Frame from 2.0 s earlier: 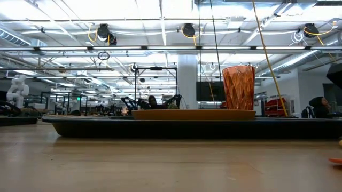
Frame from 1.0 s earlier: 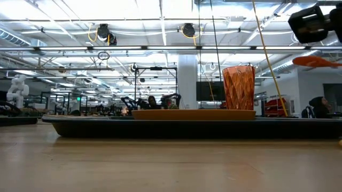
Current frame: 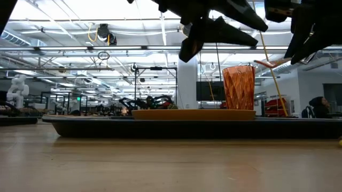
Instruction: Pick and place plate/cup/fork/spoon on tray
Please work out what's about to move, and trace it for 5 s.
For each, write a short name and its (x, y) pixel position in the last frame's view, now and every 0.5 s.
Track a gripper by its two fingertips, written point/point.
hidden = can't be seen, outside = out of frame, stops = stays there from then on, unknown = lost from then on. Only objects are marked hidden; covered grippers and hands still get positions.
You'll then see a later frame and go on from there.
orange-handled fork: (284, 61) (272, 53) (259, 45) (256, 45) (227, 41) (197, 37) (167, 33) hidden hidden hidden hidden
robot's left gripper: (254, 43)/(262, 32) (249, 49)/(258, 38) (249, 52)/(257, 42) (249, 53)/(250, 52) (231, 52)/(231, 52) (212, 58)/(212, 58) (170, 43)/(170, 42) outside outside outside outside
robot's right gripper: (281, 62)/(281, 62) (270, 55)/(269, 54) (259, 46)/(259, 45) (258, 45)/(258, 45) (254, 31)/(247, 28) outside/(244, 7) outside outside outside outside outside

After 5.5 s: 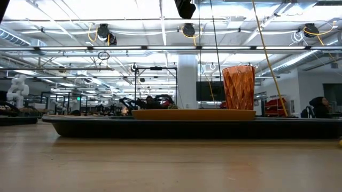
orange-handled fork: hidden hidden hidden hidden hidden hidden hidden hidden (234, 4) (251, 6) (259, 20)
robot's left gripper: outside outside outside outside outside outside outside outside outside (230, 4)/outside outside

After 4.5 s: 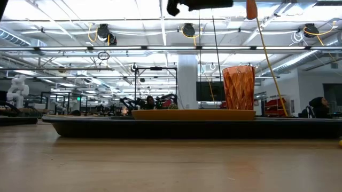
orange-handled fork: (251, 6) (259, 20) (265, 52) (267, 68) (268, 69) (268, 70) (268, 72) (265, 86) (255, 105) stops
orange plate: (193, 115) (193, 115) (193, 115) (193, 115) (193, 115) (193, 115) (188, 115) (178, 115) stops
robot's left gripper: (230, 4)/outside outside (183, 35)/(186, 32) (159, 81)/(149, 87) (152, 107)/(140, 112) (147, 111)/(135, 116) (137, 115)/(125, 120) (128, 115)/(115, 120) (139, 87)/(128, 91) (143, 79)/(130, 82) (142, 78)/(129, 80)
robot's right gripper: outside outside (246, 46)/(246, 46) (248, 62)/(248, 62) (248, 63)/(248, 63) (248, 64)/(248, 64) (248, 65)/(248, 65) (246, 79)/(246, 79) (238, 100)/(238, 100) (237, 103)/(237, 103) (239, 105)/(239, 106)

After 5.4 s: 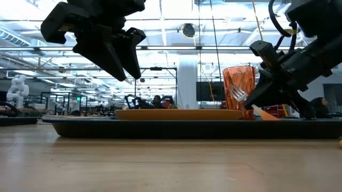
orange-handled fork: (256, 108) (259, 123) hidden hidden hidden hidden hidden (245, 122) stops
orange plate: (178, 115) (177, 115) (177, 115) (177, 115) (176, 115) (174, 115) (170, 115) (167, 115) stops
faceted orange cup: (239, 93) (238, 93) (238, 93) (238, 93) (238, 93) (236, 93) (234, 94) (232, 94) stops
black tray: (197, 128) (194, 128) (194, 128) (194, 128) (194, 128) (191, 128) (188, 128) (184, 128) stops
robot's left gripper: (142, 77)/(129, 80) (143, 77)/(130, 79) (144, 76)/(132, 79) (147, 74)/(136, 76) (149, 72)/(139, 74) (150, 72)/(140, 73) (157, 66)/(147, 68) (151, 71)/(142, 74) (147, 73)/(141, 78) (134, 71)/(130, 75) (134, 65)/(130, 67)
robot's right gripper: (241, 108)/(242, 109) (244, 112)/(248, 116) (238, 100)/(242, 103) (260, 112)/(265, 113) (262, 128)/(267, 128) (262, 127)/(263, 127) (249, 122)/(249, 123) (244, 119)/(247, 120) (239, 114)/(246, 116) (252, 101)/(253, 101) (247, 88)/(247, 88)

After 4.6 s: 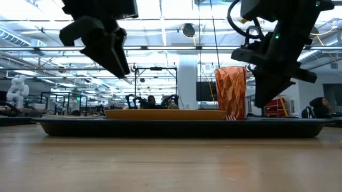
yellow-handled spoon: (340, 143) (340, 143) (340, 143) (340, 143) (340, 143) (340, 143) (340, 143) (340, 143) (338, 143) (334, 142) (331, 141)
robot's left gripper: (130, 73)/(126, 77) (136, 62)/(132, 64) (128, 48)/(124, 42) (109, 3)/outside (113, 20)/outside (107, 40)/(94, 2) outside outside outside outside outside
robot's right gripper: (251, 103)/(251, 103) (255, 81)/(255, 81) (334, 71)/(334, 71) outside outside outside outside outside outside outside (340, 112)/outside

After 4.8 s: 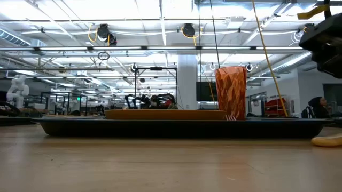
robot's right gripper: outside (335, 114)/outside (337, 115)/outside outside outside outside outside outside outside outside outside

